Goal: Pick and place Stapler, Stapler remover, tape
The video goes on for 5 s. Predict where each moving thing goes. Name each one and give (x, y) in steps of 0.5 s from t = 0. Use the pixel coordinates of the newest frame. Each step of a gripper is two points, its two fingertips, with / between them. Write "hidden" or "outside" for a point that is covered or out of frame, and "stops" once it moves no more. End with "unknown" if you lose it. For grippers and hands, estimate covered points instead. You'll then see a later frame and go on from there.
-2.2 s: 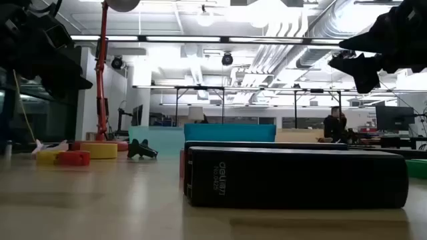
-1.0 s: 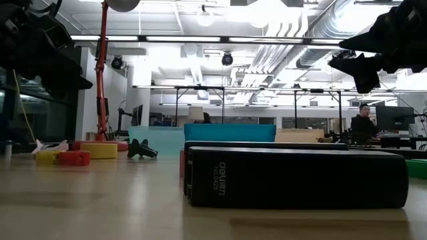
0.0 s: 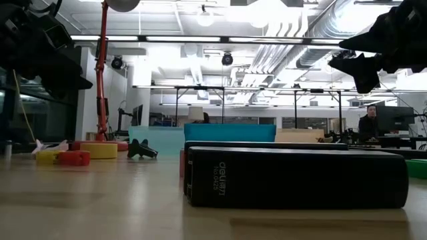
robot's right gripper: (338, 48)/(329, 63) (338, 48)/(329, 63) (338, 47)/(329, 63) (328, 53)/(326, 70) (325, 58)/(327, 72) (316, 64)/(320, 68) (322, 93)/(324, 94) (322, 104)/(325, 106) (328, 127)/(345, 132) (314, 131)/(333, 137) (321, 142)/(341, 149)

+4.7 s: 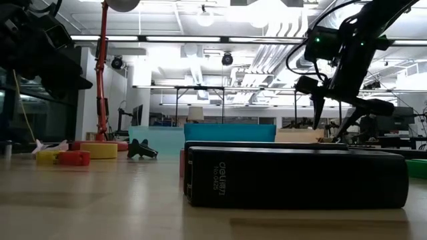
grey staple remover: (326, 143) (326, 143) (326, 143) (326, 143) (329, 143) (331, 141) (314, 131) (290, 111) (270, 89) (256, 105) (246, 120)
robot's right gripper: (315, 131)/(334, 137) (316, 144)/(335, 153) (313, 144)/(330, 152) (315, 150)/(328, 156) (319, 151)/(325, 154) (322, 152)/(326, 154) (301, 136)/(304, 139) (276, 106)/(278, 109) (261, 84)/(262, 87) (244, 102)/(245, 104) (241, 119)/(242, 121)

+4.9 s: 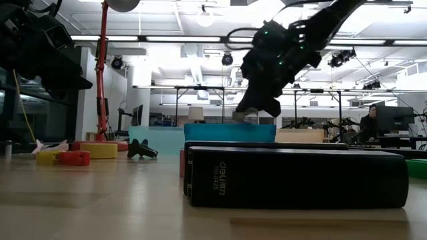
grey staple remover: (245, 117) (248, 131) hidden hidden hidden hidden hidden hidden hidden hidden hidden
robot's right gripper: (237, 114)/(238, 116) (247, 123)/(248, 125) (248, 121)/(251, 126) (265, 92)/(268, 99) (311, 102)/(306, 107) (335, 116)/(323, 120) (343, 141)/(333, 142) (343, 156)/(335, 154) (342, 159)/(337, 157) (336, 154)/(336, 154) (285, 114)/(286, 114)

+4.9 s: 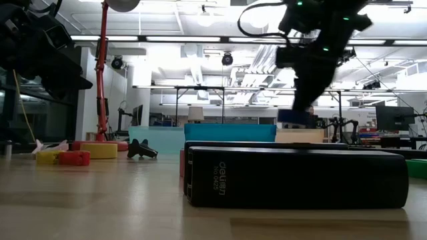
dark blue tape roll: (294, 117) (296, 125) (297, 133) hidden hidden hidden hidden hidden hidden hidden hidden
robot's right gripper: (289, 118)/(289, 118) (289, 109)/(291, 109) (295, 129)/(296, 129) (298, 143)/(299, 143) (299, 144)/(303, 143) (299, 122)/(304, 122) (301, 93)/(308, 97) (317, 58)/(324, 66) (359, 37)/(363, 48) (400, 19)/(396, 33) outside

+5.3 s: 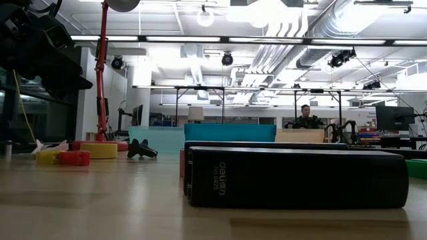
teal blue tape roll: hidden hidden hidden hidden hidden hidden hidden (326, 95) (301, 109) (284, 124) hidden
robot's right gripper: outside outside outside outside outside outside outside (315, 99)/(316, 99) (277, 109)/(278, 109) (276, 123)/(277, 124) (280, 141)/(281, 141)

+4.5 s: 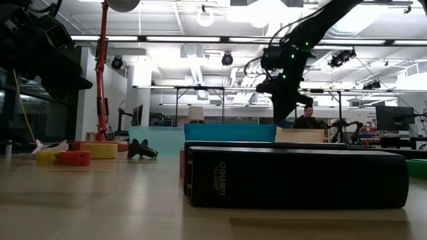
robot's right gripper: (276, 123)/(277, 124) (280, 141)/(281, 141) (283, 144)/(284, 144) (283, 144)/(287, 144) (282, 129)/(290, 131) (320, 93)/(329, 95) (343, 58)/(353, 62) (386, 38)/(396, 44) outside outside outside

